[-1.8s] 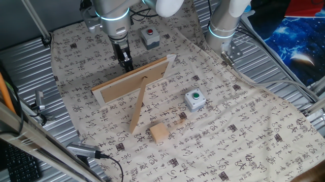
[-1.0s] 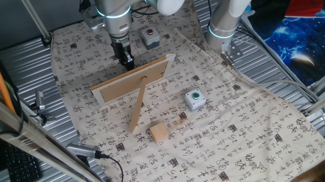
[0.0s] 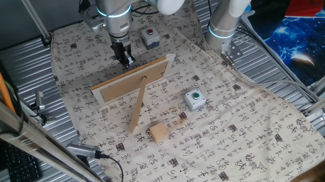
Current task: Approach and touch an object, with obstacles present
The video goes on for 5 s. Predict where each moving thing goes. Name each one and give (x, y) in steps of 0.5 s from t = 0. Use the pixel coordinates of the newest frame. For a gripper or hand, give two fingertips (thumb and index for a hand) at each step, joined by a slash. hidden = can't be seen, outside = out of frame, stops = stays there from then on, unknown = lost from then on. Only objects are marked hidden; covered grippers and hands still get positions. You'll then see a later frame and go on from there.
gripper: (125, 66)/(125, 66) (126, 64)/(126, 64) (125, 63)/(125, 63) (127, 60)/(127, 60) (126, 60)/(126, 60) (126, 60)/(126, 60) (124, 58)/(124, 58) (120, 59)/(120, 59) (113, 67)/(113, 67) (110, 70)/(110, 70) (111, 69)/(111, 69)

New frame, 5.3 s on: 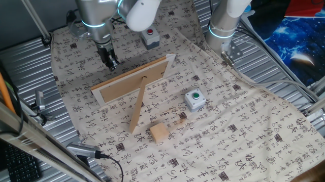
gripper: (112, 69)/(112, 69) (111, 70)/(111, 70) (111, 70)/(111, 70) (94, 74)/(94, 74) (76, 80)/(76, 80) (74, 88)/(74, 88) (74, 94)/(74, 94) (74, 102)/(74, 102) (76, 115)/(76, 115) (77, 124)/(77, 124) (80, 127)/(80, 127)

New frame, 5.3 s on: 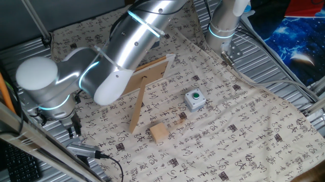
gripper: (79, 130)/(79, 130) (78, 133)/(78, 133) (78, 133)/(78, 133) (78, 133)/(78, 133) (78, 133)/(78, 133) (77, 133)/(77, 133) (79, 135)/(79, 135) (85, 140)/(85, 140) (93, 141)/(93, 141) (110, 136)/(110, 136) (123, 130)/(123, 130)

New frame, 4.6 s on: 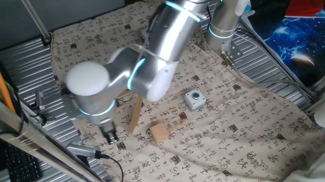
human hand: outside (310, 69)/(315, 65) (308, 66)/(313, 62) (305, 64)/(310, 61) (303, 65)/(307, 61) stops
gripper: (110, 136)/(110, 136) (123, 130)/(123, 130) (137, 123)/(137, 123) (147, 121)/(147, 121) (149, 122)/(149, 122) stops

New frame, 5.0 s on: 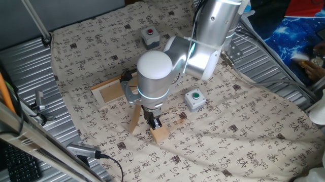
gripper: (151, 124)/(151, 124) (150, 124)/(150, 124) (150, 125)/(150, 125) (150, 125)/(150, 125) (149, 126)/(149, 126) (149, 126)/(149, 126) (149, 125)/(149, 125) (146, 121)/(146, 121) (145, 122)/(145, 122) (142, 119)/(142, 119) (137, 112)/(137, 112)

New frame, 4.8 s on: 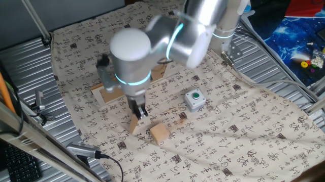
gripper: (137, 114)/(137, 114) (137, 102)/(137, 102) (138, 90)/(138, 90) (137, 90)/(137, 90) (138, 91)/(138, 91) (138, 91)/(138, 91) (138, 91)/(138, 91) (138, 91)/(138, 91) (134, 81)/(134, 81) (129, 70)/(129, 70) (123, 60)/(123, 60)

